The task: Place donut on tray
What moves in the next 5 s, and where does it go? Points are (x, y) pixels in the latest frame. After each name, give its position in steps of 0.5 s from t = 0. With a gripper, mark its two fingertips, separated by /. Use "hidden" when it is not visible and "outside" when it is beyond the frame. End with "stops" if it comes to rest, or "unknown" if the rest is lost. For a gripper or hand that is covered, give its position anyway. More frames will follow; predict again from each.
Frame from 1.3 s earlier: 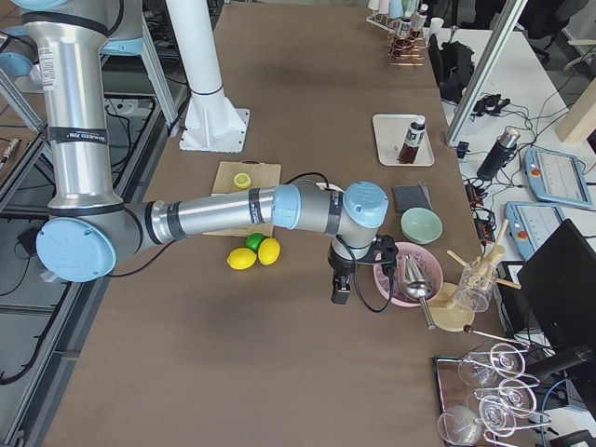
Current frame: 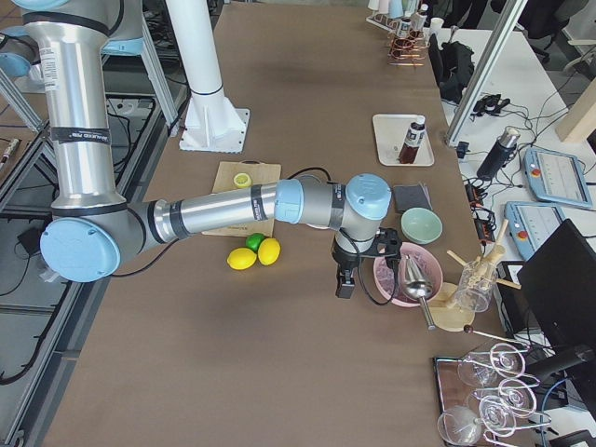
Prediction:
black bottle with silver top: (498, 154) (503, 153) (508, 152) (511, 151) hidden hidden hidden hidden hidden hidden hidden
robot's right gripper: (339, 261)/(340, 293) (338, 256)/(340, 287) (340, 234)/(344, 262) (337, 216)/(339, 244) (329, 218)/(331, 245) (324, 224)/(326, 249) (324, 216)/(325, 240) (323, 212)/(324, 236) (319, 213)/(321, 236) (316, 215)/(318, 237) (316, 221)/(317, 232)

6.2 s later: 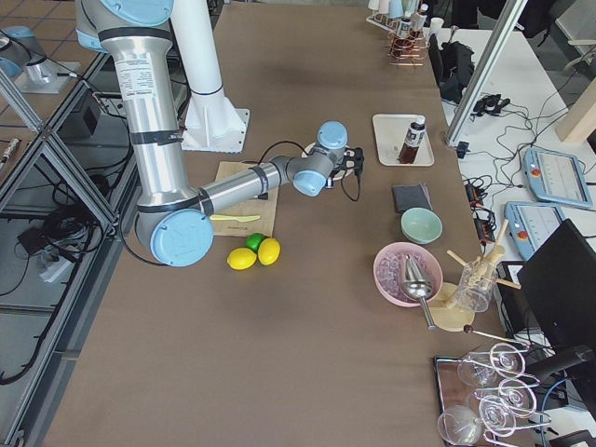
white plate with donut: (329, 161) (336, 138) (335, 125) (334, 113) (333, 104) stops
robot's left gripper: outside outside outside (349, 15)/(350, 19) (348, 37)/(352, 39) (341, 58)/(346, 60) (332, 70)/(336, 72) (326, 80)/(328, 82) (324, 85)/(325, 87) stops
robot's right gripper: (328, 180)/(328, 181) (334, 155)/(334, 156) (332, 137)/(331, 138) (327, 122)/(327, 123) (326, 121)/(326, 122) (327, 121)/(327, 122) (327, 122)/(327, 122) (327, 120)/(326, 121) stops

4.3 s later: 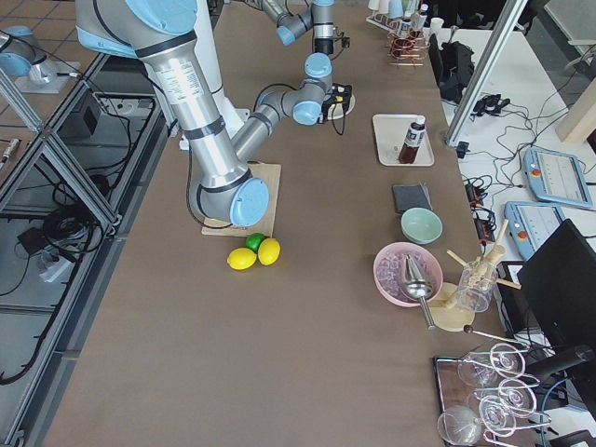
white plate with donut: (332, 102) (332, 102) (332, 100) (338, 91) (350, 76) (362, 62) (365, 64) (372, 74) (381, 86) (389, 98) (396, 106)
robot's left gripper: (324, 87)/(324, 88) (324, 88)/(324, 88) (323, 88)/(324, 88) (324, 88)/(325, 88) (332, 74)/(332, 74) (350, 53)/(351, 53) (354, 51)/(355, 51) (352, 60)/(352, 60) (357, 73)/(358, 73) (374, 85)/(374, 85) (385, 98)/(386, 98)
robot's right gripper: (325, 119)/(325, 120) (324, 118)/(324, 119) (325, 112)/(323, 123) (328, 102)/(324, 123) (340, 103)/(334, 125) (349, 136)/(345, 158) (354, 186)/(353, 210) (334, 218)/(332, 244) (317, 237)/(316, 264) stops

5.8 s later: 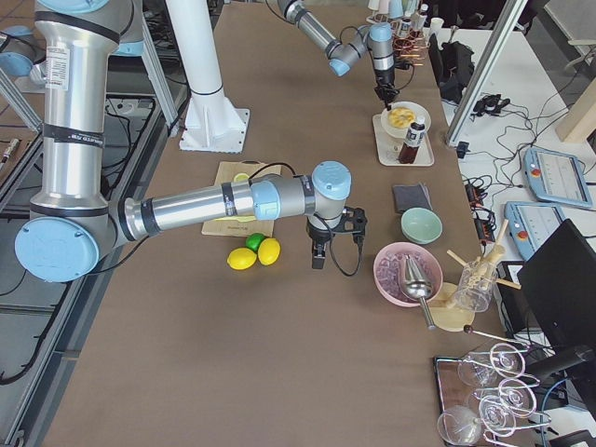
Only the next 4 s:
robot's left gripper: (387, 110)/(388, 110) (386, 111)/(388, 112) (381, 104)/(393, 109) (377, 76)/(386, 82) (371, 45)/(377, 51) (363, 21)/(366, 28) (347, 2)/(347, 9) outside outside
robot's right gripper: (317, 237)/(316, 265) (317, 236)/(315, 265) (317, 236)/(315, 264) (317, 236)/(315, 265) (317, 247)/(316, 277) (311, 265)/(311, 297) (306, 281)/(306, 314) (301, 293)/(301, 327) (303, 294)/(302, 328)

